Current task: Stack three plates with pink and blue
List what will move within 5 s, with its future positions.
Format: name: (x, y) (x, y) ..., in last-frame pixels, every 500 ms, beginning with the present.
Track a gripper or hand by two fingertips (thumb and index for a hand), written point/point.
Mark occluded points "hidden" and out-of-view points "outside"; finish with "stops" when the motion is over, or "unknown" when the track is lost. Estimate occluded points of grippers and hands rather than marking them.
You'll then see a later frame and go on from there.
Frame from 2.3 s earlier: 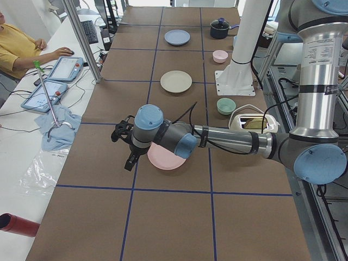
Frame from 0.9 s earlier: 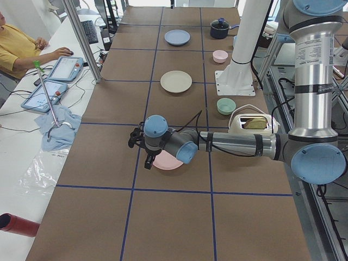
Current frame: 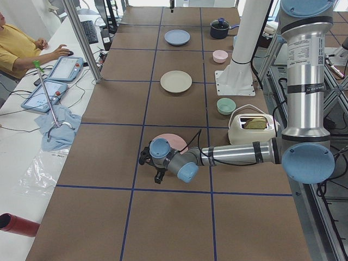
pink plate: (167, 152) (167, 152) (171, 146) (177, 118) (183, 82) (184, 72) (184, 72) (182, 74) (178, 79) (176, 81) (176, 81)
hand on the left: (39, 46)/(43, 48) (40, 45)/(44, 47) (43, 42)/(48, 45) (44, 40)/(50, 43) (44, 39)/(50, 40) stops
hand on the right: (62, 48)/(67, 46) (63, 48)/(68, 46) (50, 42)/(49, 41) (47, 39)/(45, 38) (47, 38)/(48, 36) stops
robot's left gripper: (161, 179)/(167, 164) (163, 173)/(168, 160) (167, 164)/(168, 161) (163, 136)/(163, 135) (177, 93)/(177, 92) (186, 81)/(186, 81) (184, 82)/(184, 81) (181, 84)/(181, 83) (178, 87)/(178, 77) (178, 86)/(177, 74) (178, 86)/(176, 73)
robot's right gripper: (172, 13)/(171, 10) (173, 14)/(171, 11) (173, 14)/(171, 11) (173, 14)/(171, 11) (172, 15)/(171, 11) (172, 16)/(171, 12) (172, 16)/(171, 12) (172, 16)/(171, 12) (173, 20)/(172, 17) (174, 30)/(174, 27) (175, 33)/(175, 30)

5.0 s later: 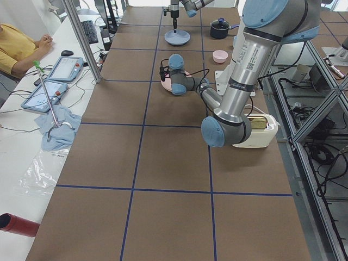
blue plate: (177, 37) (177, 38) (174, 39) (167, 41) (169, 53) (173, 66) (177, 79) stops
hand on the left: (45, 38)/(51, 39) (45, 38)/(51, 39) (44, 39)/(50, 40) (44, 42)/(50, 44) (44, 43)/(49, 44) (44, 43)/(49, 44) (44, 42)/(49, 44) (44, 43)/(48, 45) (44, 43)/(47, 45) (55, 36)/(60, 37) (72, 27)/(79, 27)
hand on the right: (47, 38)/(49, 35) (47, 38)/(49, 35) (51, 40)/(54, 39) (64, 49)/(70, 50) (66, 50)/(73, 52) stops
robot's left gripper: (178, 86)/(176, 73) (177, 85)/(175, 72) (177, 83)/(175, 70) (175, 81)/(173, 68) (167, 81)/(165, 67) (165, 80)/(163, 66) (165, 80)/(162, 66) (161, 87)/(160, 73) (149, 116)/(153, 102) (129, 163)/(140, 148) (119, 174)/(131, 158)
robot's right gripper: (175, 33)/(175, 30) (176, 33)/(176, 32) (175, 31)/(175, 30) (169, 35)/(170, 35) (173, 57)/(173, 57) (179, 67)/(179, 67) (180, 67)/(181, 66) (173, 51)/(177, 49) (166, 26)/(167, 23) (167, 8)/(167, 4) (170, 5)/(169, 1)

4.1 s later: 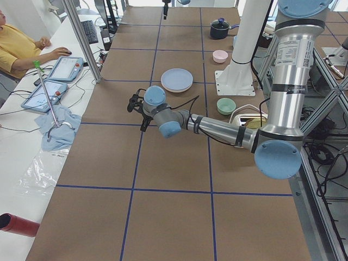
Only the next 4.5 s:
hand on the left: (43, 43)/(47, 45) (60, 33)/(66, 34) (77, 24)/(84, 24) (84, 23)/(92, 22) (81, 24)/(89, 24) (78, 24)/(85, 25) (61, 33)/(67, 34) (42, 43)/(46, 45) (39, 42)/(43, 46) (39, 41)/(43, 46)
hand on the right: (65, 51)/(72, 52) (65, 51)/(72, 52) (65, 51)/(72, 53) (65, 51)/(72, 53) (65, 51)/(72, 53) (65, 51)/(72, 53) (64, 50)/(70, 52) (62, 49)/(67, 50) (45, 41)/(51, 43) (35, 35)/(41, 38)
robot's left gripper: (144, 128)/(150, 114) (125, 171)/(137, 156) (118, 173)/(129, 156) (116, 170)/(127, 153) (117, 167)/(127, 150) (119, 162)/(130, 146) (122, 159)/(133, 143) stops
robot's right gripper: (165, 20)/(166, 17) (168, 6)/(167, 2) stops

